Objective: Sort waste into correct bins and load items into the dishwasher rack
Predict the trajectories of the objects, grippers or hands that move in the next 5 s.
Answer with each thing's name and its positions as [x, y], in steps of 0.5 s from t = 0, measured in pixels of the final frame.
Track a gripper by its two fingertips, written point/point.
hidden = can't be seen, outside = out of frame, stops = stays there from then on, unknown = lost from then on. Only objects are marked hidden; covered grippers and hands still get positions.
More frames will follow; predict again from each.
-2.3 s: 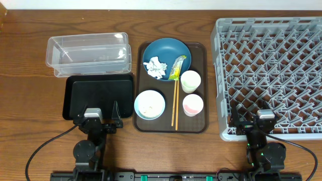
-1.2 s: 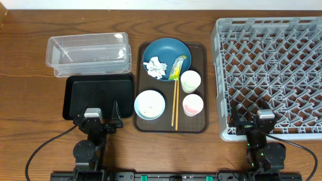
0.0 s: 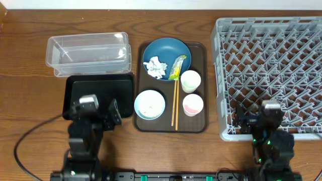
robot's left gripper: [88, 104]/[114, 100] [97, 109]/[123, 104] [102, 100]/[127, 96] [121, 64]/[147, 64] [150, 65]/[172, 70] [155, 71]/[167, 74] [156, 72]/[166, 74] [157, 75]/[161, 76] [155, 72]/[155, 72] [112, 45]/[113, 45] [95, 46]/[109, 44]
robot's right gripper: [237, 101]/[266, 100] [236, 97]/[264, 96] [233, 96]/[261, 95] stops

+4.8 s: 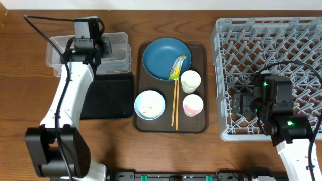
yellow-green snack wrapper: [177, 68] [177, 68] [177, 68] [177, 68] [159, 62] [129, 48] [110, 42] [109, 46] [114, 55] stops
robot's left gripper: [93, 46]/[103, 45] [122, 47]/[137, 46] [161, 65]/[177, 69] [166, 70]/[181, 74] [174, 73]/[175, 73] [147, 52]/[148, 52] [105, 49]/[106, 49] [103, 54]/[112, 52] [101, 56]/[114, 53] [100, 56]/[116, 53] [113, 69]/[135, 66]

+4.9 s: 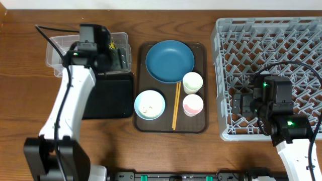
light blue bowl: [149, 105] [149, 105] [149, 105] [150, 102] [150, 99] [145, 96] [120, 90] [114, 91] [111, 87] [110, 85] [109, 83]
white rice: [150, 107] [150, 107] [150, 107] [151, 104] [150, 102] [145, 99] [119, 93] [108, 98] [103, 104] [104, 103] [105, 103]
robot's left gripper: [106, 64]/[127, 61] [145, 85]/[168, 85] [159, 100]/[174, 100] [163, 102]/[168, 102] [164, 102]/[165, 102] [158, 95]/[159, 95] [131, 83]/[131, 83] [116, 86]/[116, 85] [110, 78]/[110, 77] stops

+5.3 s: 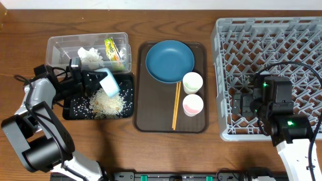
light blue bowl: [108, 82] [108, 82] [113, 81] [139, 91] [151, 97] stops
pale pink cup: [193, 105] [193, 105] [193, 105] [193, 105] [193, 105] [193, 105] [191, 103] [183, 96] [176, 88] [180, 82] [187, 79]
robot's left gripper: [107, 75]/[107, 74] [105, 73]/[105, 73] [116, 74]/[116, 74] [160, 93]/[160, 93] [163, 102]/[165, 103] [163, 94]/[173, 97] [176, 96]/[186, 100] [182, 107]/[184, 108] [169, 95]/[170, 95] [174, 76]/[174, 75] [182, 82]/[182, 81]
robot's right gripper: [233, 98]/[260, 96] [233, 98]/[260, 96] [233, 98]/[260, 96] [233, 98]/[260, 96] [233, 98]/[260, 96] [233, 98]/[260, 96] [233, 98]/[260, 96] [233, 98]/[260, 96] [232, 96]/[260, 95] [202, 99]/[218, 88] [195, 97]/[200, 79]

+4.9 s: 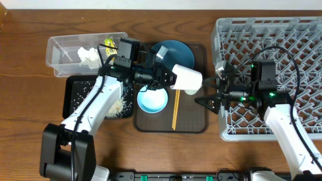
pale pink cup: [186, 78] [190, 81] [192, 80] [193, 79] [193, 78] [194, 77] [195, 76] [195, 76] [193, 77] [200, 75] [227, 68]
robot's left gripper: [181, 81]/[182, 81] [187, 85]/[187, 85] [188, 84]/[188, 84] [188, 82]/[188, 82] [188, 82]/[188, 82] [188, 82]/[189, 81] [190, 79]/[190, 79] [190, 80]/[190, 79] [188, 81]/[192, 77] [165, 89]/[178, 85] [129, 86]/[147, 82]
robot's right gripper: [195, 99]/[201, 82] [187, 94]/[190, 72] [188, 95]/[188, 74] [193, 91]/[194, 70] [197, 91]/[197, 71] [197, 91]/[197, 71] [197, 91]/[197, 70] [196, 89]/[196, 70] [196, 89]/[196, 74] [198, 79]/[203, 70] [221, 75]/[231, 73]

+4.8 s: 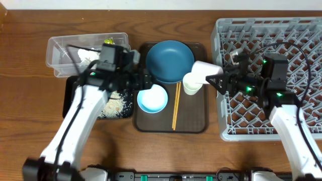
pale pink cup: [207, 73] [258, 62] [319, 79] [321, 101] [319, 108] stops
pale green cup: [192, 83] [192, 83] [192, 83] [192, 83] [192, 83] [192, 83] [192, 83] [192, 83] [192, 85] [191, 87] [190, 90]
dark blue plate: [170, 61] [170, 61] [170, 61] [170, 61] [170, 61] [170, 61] [170, 61] [170, 61] [169, 63] [168, 65] [167, 68]
robot's left gripper: [136, 84]/[154, 80] [126, 86]/[146, 82] [126, 86]/[146, 82] [126, 86]/[146, 82] [126, 86]/[146, 82] [127, 82]/[148, 79] [141, 74]/[162, 74] [174, 73]/[193, 77] [177, 86]/[184, 87] stops
robot's right gripper: [208, 78]/[216, 73] [260, 64]/[276, 66] outside outside [318, 94]/outside outside [306, 75]/outside [278, 70]/[300, 83] stops

